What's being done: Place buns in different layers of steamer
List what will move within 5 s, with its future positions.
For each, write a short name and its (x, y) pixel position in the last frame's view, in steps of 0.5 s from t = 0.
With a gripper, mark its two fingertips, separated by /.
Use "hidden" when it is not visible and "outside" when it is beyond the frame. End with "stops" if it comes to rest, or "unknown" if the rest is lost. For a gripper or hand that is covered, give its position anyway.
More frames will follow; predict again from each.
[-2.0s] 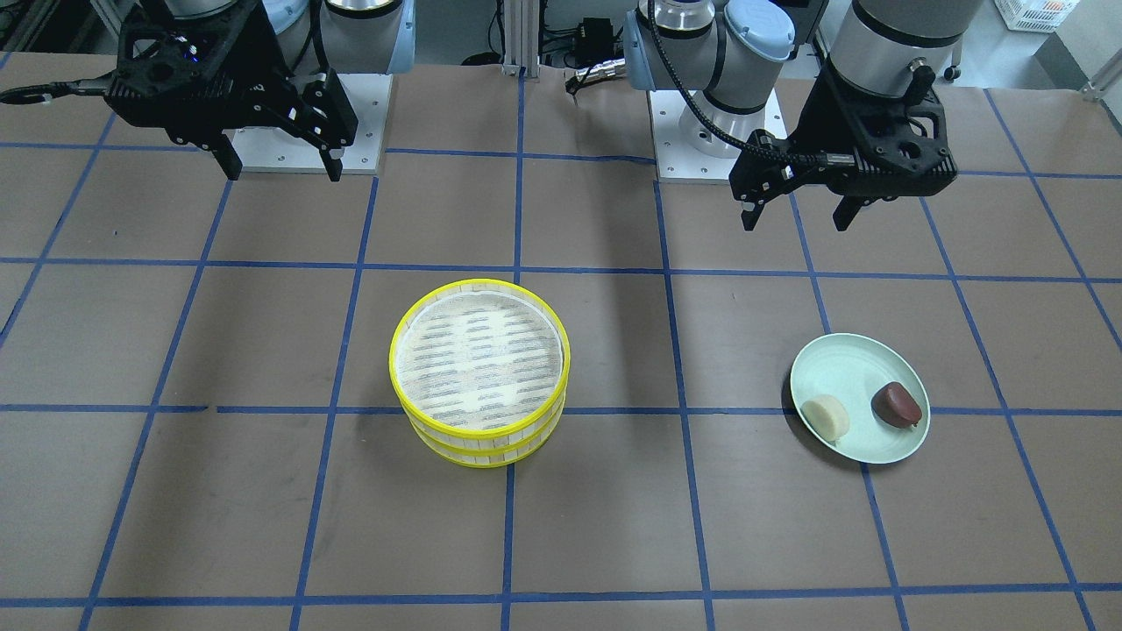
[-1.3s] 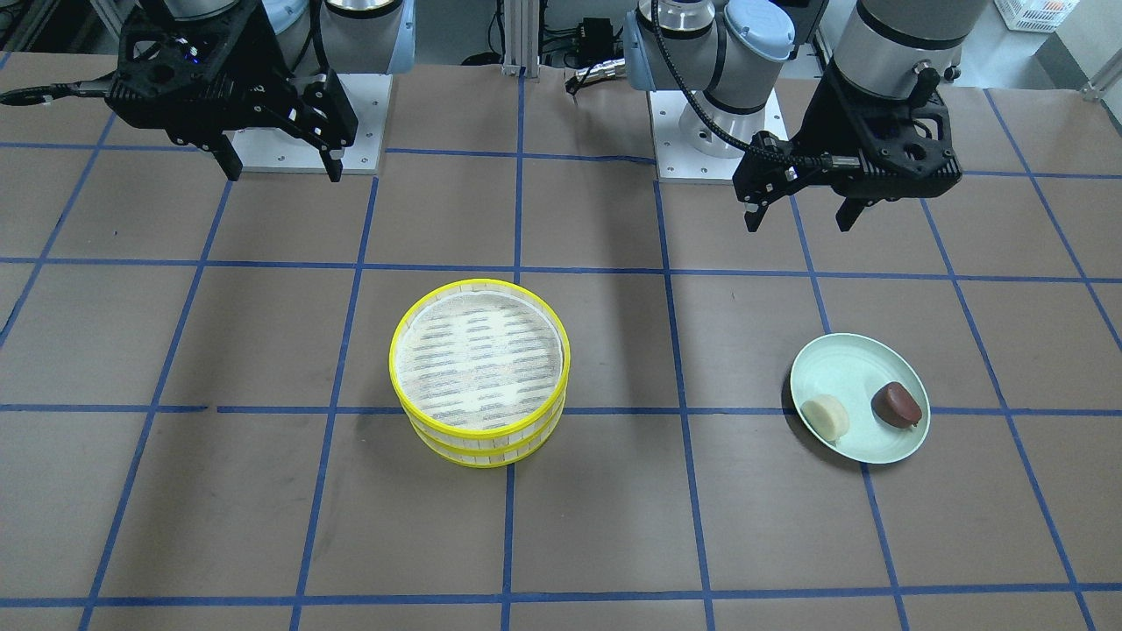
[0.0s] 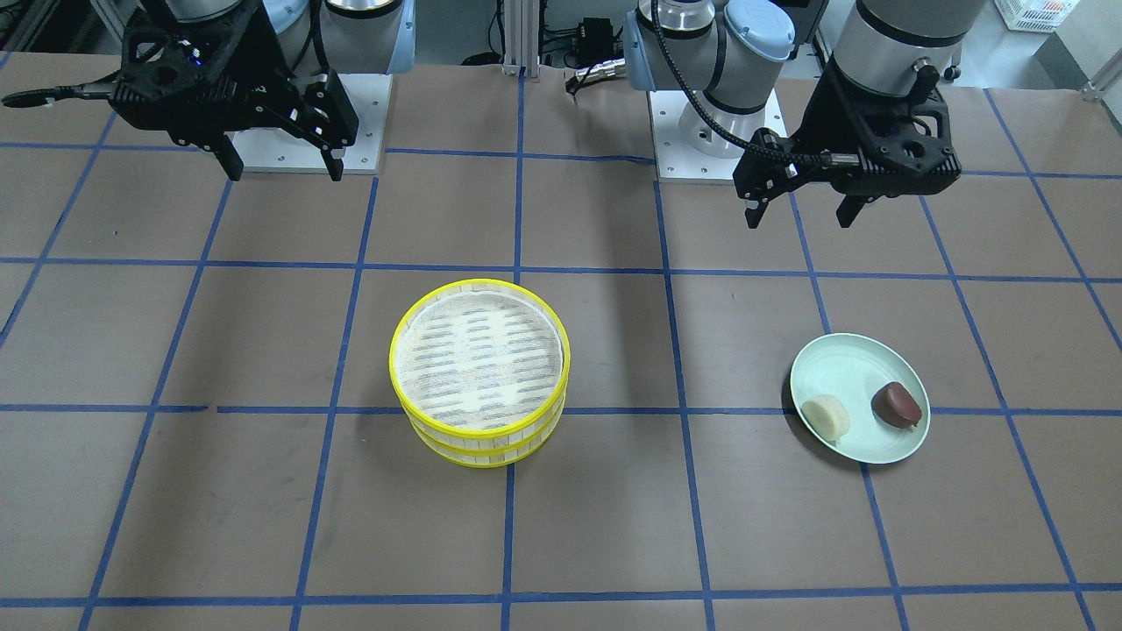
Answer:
yellow-rimmed steamer layer: (480, 365) (480, 365) (480, 365) (480, 365) (480, 365) (480, 365) (478, 354) (475, 338) (465, 316) (413, 254) (366, 201)
robot's left gripper: (836, 223)/(753, 224) (853, 231)/(772, 234) (892, 267)/(826, 279) (893, 325)/(832, 341) (871, 373)/(822, 389) (858, 397)/(813, 412) (863, 396)/(818, 412) (857, 404)/(814, 420) (852, 418)/(821, 430) (853, 428)/(847, 430) (855, 430)/(849, 432)
robot's right gripper: (334, 173)/(241, 173) (334, 173)/(241, 173) (333, 173)/(241, 172) (341, 188)/(251, 186) (402, 288)/(321, 288) (423, 351)/(352, 351) (414, 361)/(376, 360) (397, 358)/(391, 358) (374, 308)/(368, 308) (304, 223)/(297, 223) (263, 182)/(256, 181)

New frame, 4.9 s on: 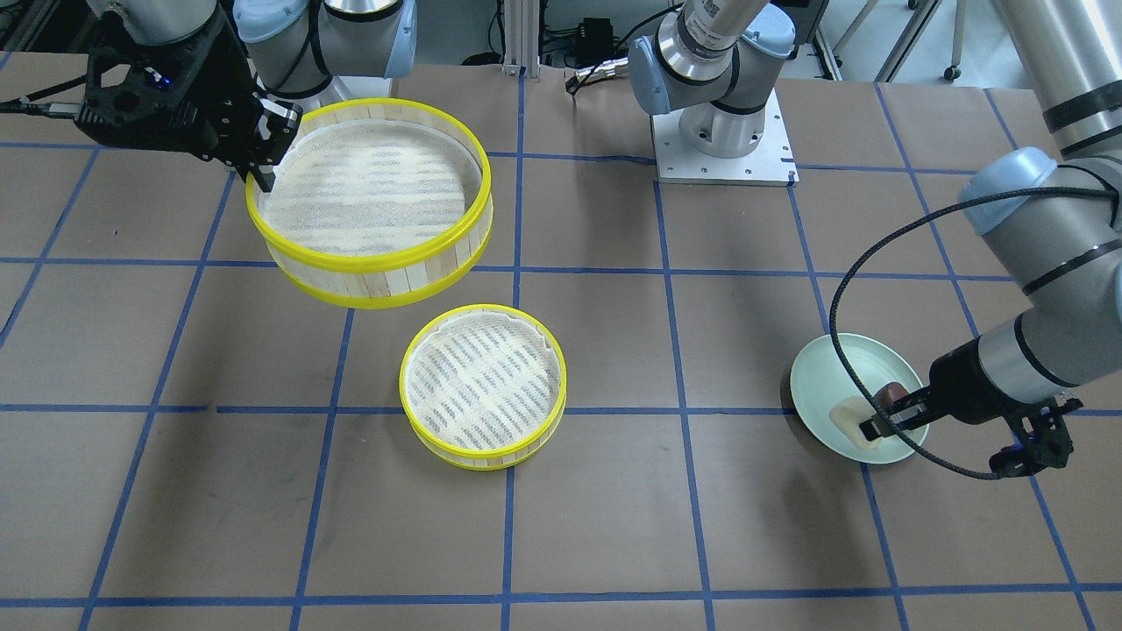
yellow-rimmed steamer layer: (370, 202) (345, 201) (325, 199) (316, 197) (312, 196) (312, 196) (362, 234) (414, 273) (467, 313) (482, 347) (488, 360)
white bun: (854, 419) (722, 410) (612, 397) (552, 379) (534, 377) (541, 385) (542, 386) (542, 386) (542, 386) hidden hidden
robot's left gripper: (866, 430)/(860, 432) (744, 423)/(740, 425) (617, 412)/(613, 413) (538, 389)/(533, 390) (506, 374)/(495, 377) (528, 365)/(480, 381) (633, 396)/(579, 417) (822, 399)/(761, 416) (917, 382)/(855, 396) (916, 375)/(859, 390) (919, 389)/(865, 405)
robot's right gripper: (266, 184)/(258, 183) (250, 180)/(243, 180) (215, 180)/(208, 180) (208, 178)/(200, 177) (208, 178)/(200, 177) (208, 177)/(200, 177) (212, 186)/(204, 185) (289, 254)/(282, 254) (375, 298)/(369, 297) (393, 337)/(387, 337) (400, 348)/(394, 348)

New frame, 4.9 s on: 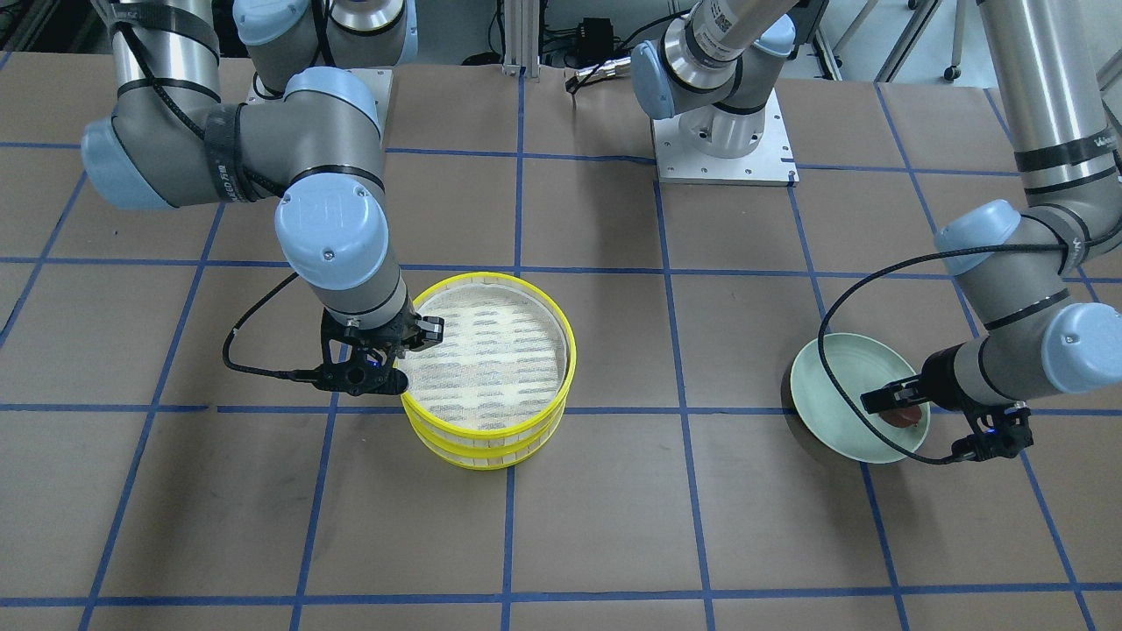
brown bun: (898, 405) (893, 407) (876, 418) (858, 429) (806, 430) (688, 411) (570, 393) (516, 389) (476, 389) (448, 388) (450, 386)
robot's left gripper: (919, 385)/(865, 402) (905, 402)/(867, 414) (896, 411)/(885, 414) (879, 434)/(870, 437) (814, 439)/(808, 442) (701, 421)/(695, 424) (571, 389)/(564, 393) (496, 366)/(488, 369) (509, 342)/(457, 361) (580, 362)/(516, 375) (742, 338)/(667, 343)
robot's right gripper: (399, 348)/(393, 348) (401, 353)/(395, 353) (398, 353)/(392, 353) (399, 350)/(391, 350) (423, 333)/(358, 330) (403, 218)/(316, 215) (382, 177)/(287, 179) (345, 179)/(249, 177) stops

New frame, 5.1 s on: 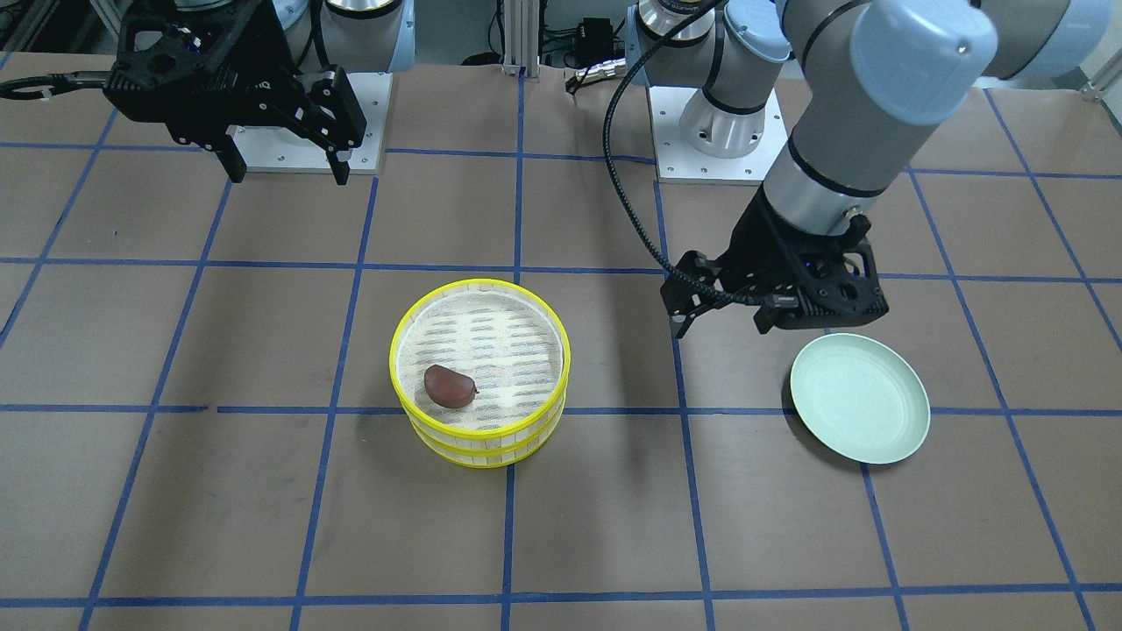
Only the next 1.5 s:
robot's left gripper: (754, 328)/(677, 332) (830, 249)/(747, 253) (846, 231)/(760, 236) (862, 230)/(776, 236)

